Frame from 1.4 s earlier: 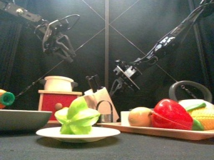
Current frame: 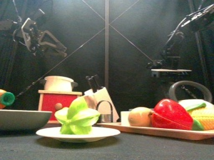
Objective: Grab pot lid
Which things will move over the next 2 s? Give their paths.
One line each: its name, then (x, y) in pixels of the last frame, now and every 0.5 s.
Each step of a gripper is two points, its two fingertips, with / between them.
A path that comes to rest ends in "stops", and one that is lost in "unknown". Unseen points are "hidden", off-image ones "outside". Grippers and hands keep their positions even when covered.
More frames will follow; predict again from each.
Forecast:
left gripper: (66, 49)/(66, 55) (65, 52)/(64, 58) (65, 53)/(64, 60) stops
right gripper: (159, 107)/(169, 107) (170, 112)/(184, 113) (172, 115)/(188, 116) (174, 117)/(187, 118) (178, 117)/(183, 117)

